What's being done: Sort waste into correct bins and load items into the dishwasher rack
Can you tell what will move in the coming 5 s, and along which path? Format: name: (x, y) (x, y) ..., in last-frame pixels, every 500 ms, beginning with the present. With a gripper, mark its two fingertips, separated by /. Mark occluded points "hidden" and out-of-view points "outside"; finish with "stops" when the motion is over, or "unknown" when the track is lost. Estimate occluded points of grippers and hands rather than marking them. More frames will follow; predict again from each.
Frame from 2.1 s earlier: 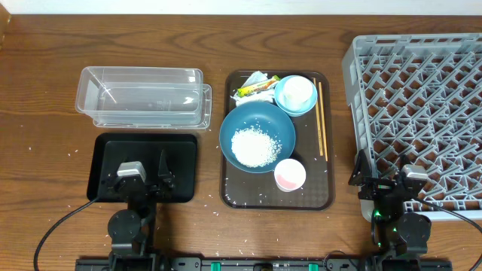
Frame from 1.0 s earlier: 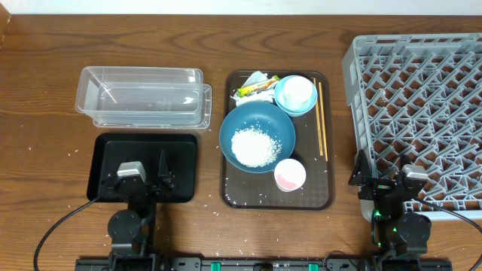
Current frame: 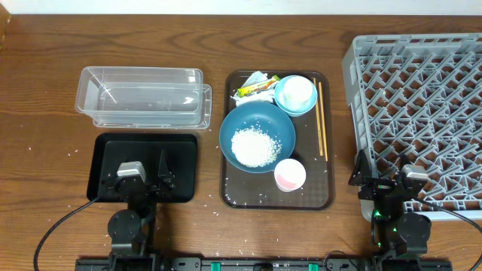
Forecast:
robot's left gripper: (128, 157)/(163, 152) (151, 154)/(181, 155) (165, 153)/(184, 152) (165, 152)/(183, 149) (170, 148)/(195, 141) (186, 142)/(216, 138) (187, 144)/(215, 133) (185, 149)/(212, 137) (129, 157)/(159, 137) (81, 187)/(103, 156) (79, 189)/(101, 157)

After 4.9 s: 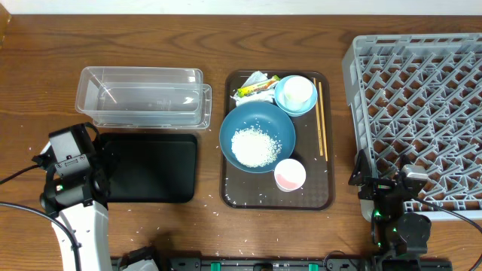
robot's right gripper: (362, 151)/(400, 155) (381, 141)/(415, 144) (400, 148)/(431, 142) (353, 82)/(388, 76) (274, 100)/(302, 86) (257, 125)/(294, 114) (255, 166)/(292, 151) (259, 170)/(296, 157) (265, 182)/(284, 176) (274, 185)/(280, 183) (277, 180)/(277, 180)

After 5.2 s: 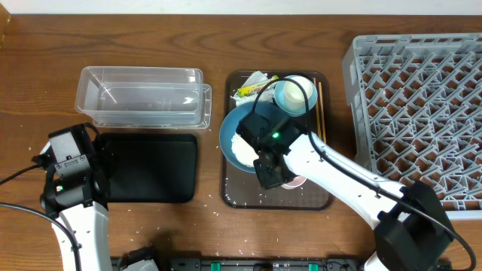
pink cup: (291, 173) (350, 99) (408, 72) (463, 60) (471, 77) hidden hidden hidden hidden hidden hidden
robot's right gripper: (280, 178)/(280, 178) (326, 98)/(326, 98) (429, 48)/(429, 48) (461, 56)/(461, 56) (476, 76)/(476, 76) outside outside outside outside outside outside

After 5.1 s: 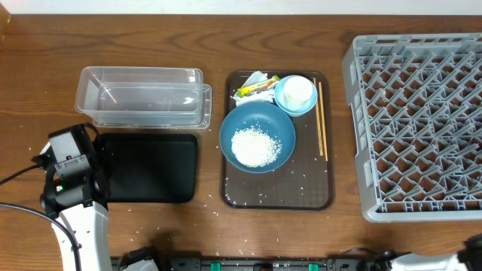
white cup: (297, 91) (297, 91) (297, 91) (297, 91) (297, 91) (297, 91) (297, 91) (298, 90) (299, 87) (300, 84) (360, 62)
robot's right gripper: outside outside (446, 26)/(465, 37) (349, 49)/(381, 47) (283, 59)/(315, 49) (283, 87)/(298, 84) (274, 95)/(290, 91) (283, 100)/(292, 98) (286, 95)/(288, 95) (287, 90)/(287, 90) (354, 40)/(354, 40)

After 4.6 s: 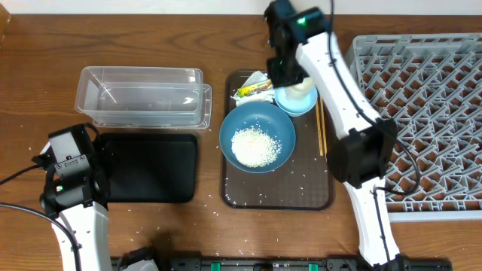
white cup: (300, 83) (375, 56) (415, 67) (460, 91) (457, 104) (448, 116) (447, 123) (449, 131) (451, 144) (453, 152) (453, 152)
robot's right gripper: (289, 80)/(289, 80) (377, 38)/(377, 38) (425, 51)/(425, 51) (473, 79)/(473, 79) (473, 102)/(473, 102) (454, 118)/(454, 118) (460, 128)/(460, 128) (461, 138)/(459, 147) outside (432, 92)/(456, 111) (342, 62)/(378, 69)

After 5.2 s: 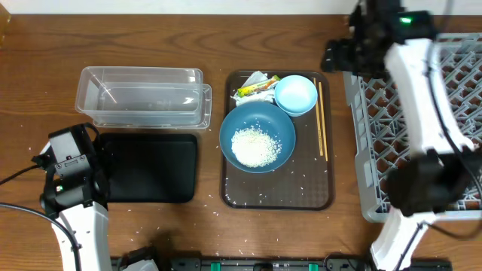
small light blue bowl: (295, 96) (295, 96) (295, 96) (295, 96) (295, 96) (296, 95) (301, 92) (329, 81) (408, 79) (435, 84) (463, 88)
robot's right gripper: (319, 68)/(350, 72) (305, 75)/(321, 77) (291, 81)/(306, 81) (270, 87)/(283, 85) (273, 94)/(284, 93) (275, 95)/(282, 94) (280, 97)/(280, 97) (309, 68)/(309, 68) (406, 64)/(406, 64) (480, 57)/(480, 57) (479, 60)/(479, 60)

